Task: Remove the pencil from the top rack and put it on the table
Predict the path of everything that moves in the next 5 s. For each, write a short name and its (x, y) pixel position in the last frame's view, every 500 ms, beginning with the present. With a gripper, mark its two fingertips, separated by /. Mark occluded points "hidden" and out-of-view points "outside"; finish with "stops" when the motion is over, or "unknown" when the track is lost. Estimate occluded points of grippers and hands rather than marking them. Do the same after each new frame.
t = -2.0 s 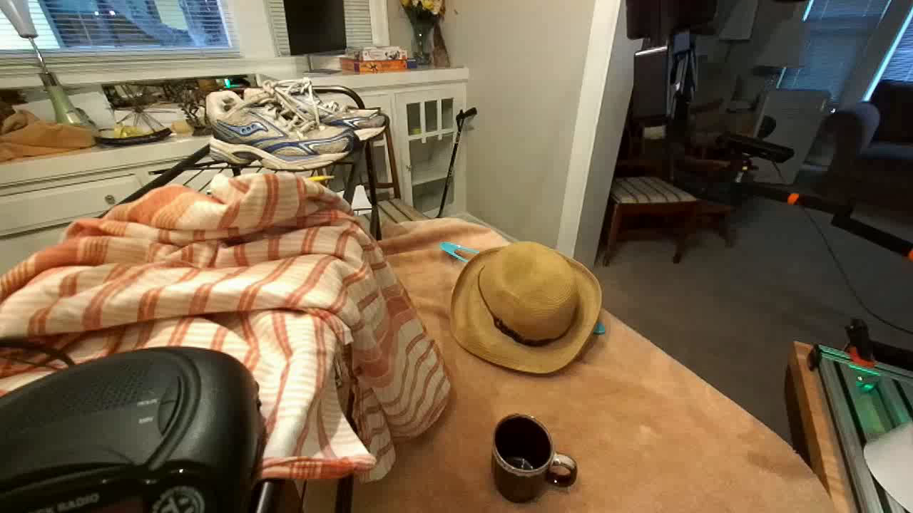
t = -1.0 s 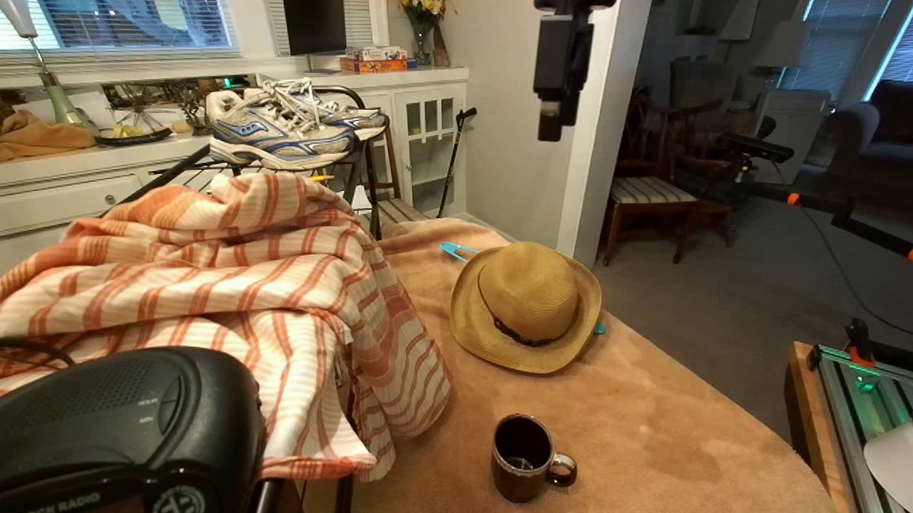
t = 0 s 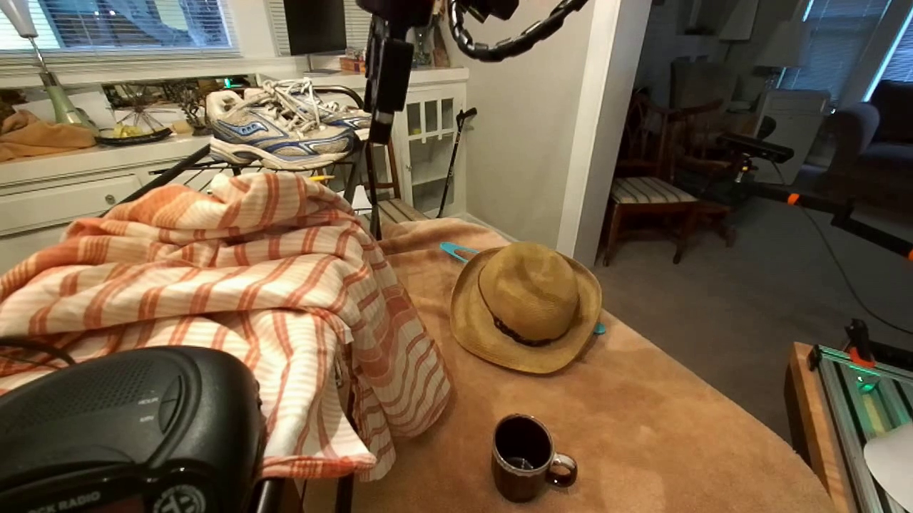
gripper: (371, 113)/(379, 141) (350, 117)/(356, 148) (341, 117)/(350, 149) (324, 142)/(335, 171) (326, 157)/(332, 183) (325, 168)/(328, 193) (329, 169)/(327, 190) (330, 175)/(325, 193) (319, 173)/(313, 188) stops

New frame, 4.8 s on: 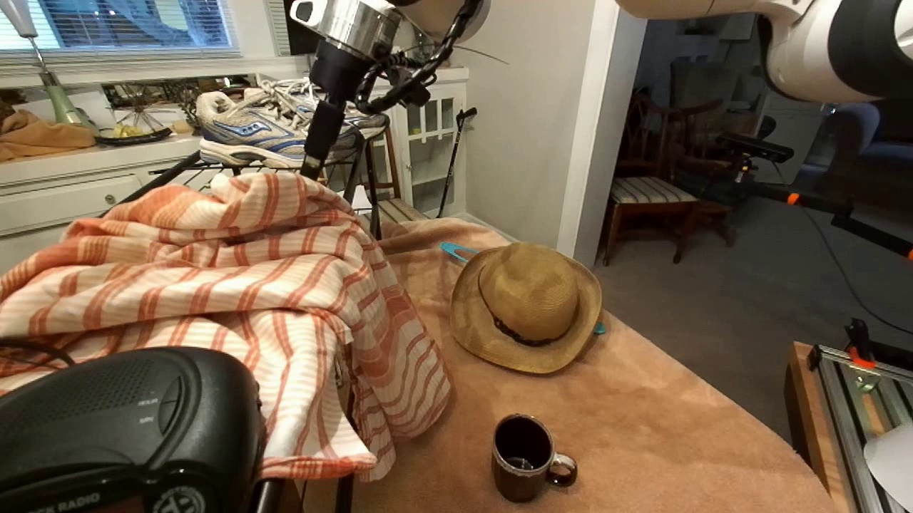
yellow pencil: hidden hidden hidden hidden hidden (250, 170) (272, 126) (310, 57) (387, 69) (461, 144) (522, 217)
gripper: (315, 168)/(309, 184) (311, 172)/(302, 190) (309, 179)/(304, 192) (309, 184)/(306, 191) (307, 186)/(306, 188) (299, 174)/(298, 176) (323, 127)/(322, 129) (366, 49)/(367, 51) (434, 46)/(436, 48) (503, 114)/(506, 115) (567, 199)/(572, 199)

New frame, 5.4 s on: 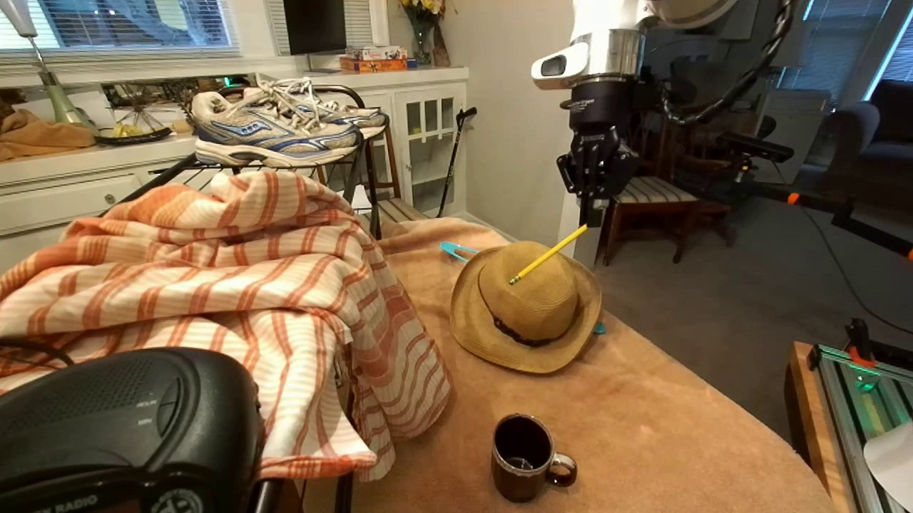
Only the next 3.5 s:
yellow pencil: (549, 254) (552, 262) (577, 317) (594, 371) (598, 405) (602, 414) (604, 420) (608, 423)
gripper: (588, 227)/(592, 227) (590, 231)/(594, 232) (615, 285)/(619, 286) (637, 345)/(640, 347) (642, 382)/(646, 385) (643, 392)/(647, 395) (642, 397)/(646, 401) (621, 372)/(648, 396)

